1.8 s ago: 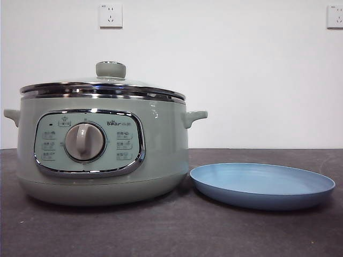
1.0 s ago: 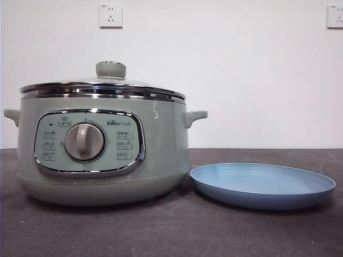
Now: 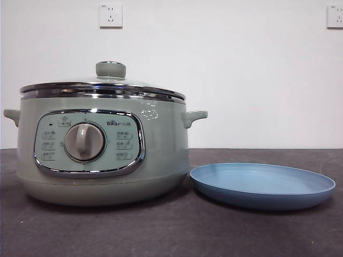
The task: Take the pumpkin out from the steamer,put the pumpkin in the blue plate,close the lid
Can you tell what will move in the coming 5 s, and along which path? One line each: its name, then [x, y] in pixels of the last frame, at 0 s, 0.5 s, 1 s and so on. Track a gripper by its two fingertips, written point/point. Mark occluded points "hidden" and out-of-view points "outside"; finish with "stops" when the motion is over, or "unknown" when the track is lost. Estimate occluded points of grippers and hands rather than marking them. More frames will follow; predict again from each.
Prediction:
glass lid with knob: [103, 85] [103, 85] [103, 85] [103, 85] [103, 85] [103, 85] [103, 85] [99, 68] hidden hidden hidden
left gripper: outside outside outside [61, 10]/[80, 0] [86, 45]/[112, 32] [98, 72]/[131, 63] [99, 77]/[128, 74] [94, 56]/[120, 54] outside outside outside
right gripper: outside outside outside outside outside outside outside outside [255, 0]/[279, 23] [168, 21]/[206, 46] [83, 89]/[133, 103]

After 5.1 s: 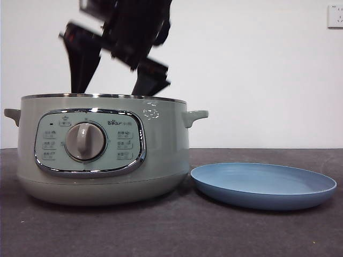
glass lid with knob: hidden hidden hidden hidden hidden hidden [65, 1] [97, 56] [100, 83] [105, 85] [105, 86]
small orange pumpkin: hidden hidden [236, 18] [259, 100] [254, 162] [261, 169] [264, 171] stops
left gripper: outside outside outside outside outside outside outside [94, 44]/[121, 42] [99, 74]/[125, 74] [102, 76]/[129, 76] [100, 78]/[131, 78]
right gripper: [76, 102]/[127, 113] [84, 132]/[131, 138] [207, 16]/[258, 13] [236, 103]/[286, 92] [230, 163]/[279, 156] [234, 164]/[286, 160] [238, 69]/[291, 78] outside outside outside outside

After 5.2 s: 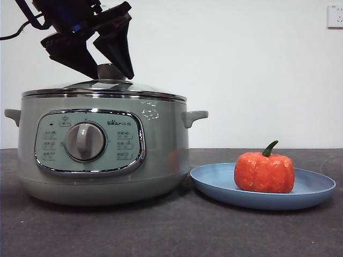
left gripper: [99, 79]/[132, 78] [73, 60]/[93, 53] outside outside outside outside outside outside outside outside outside

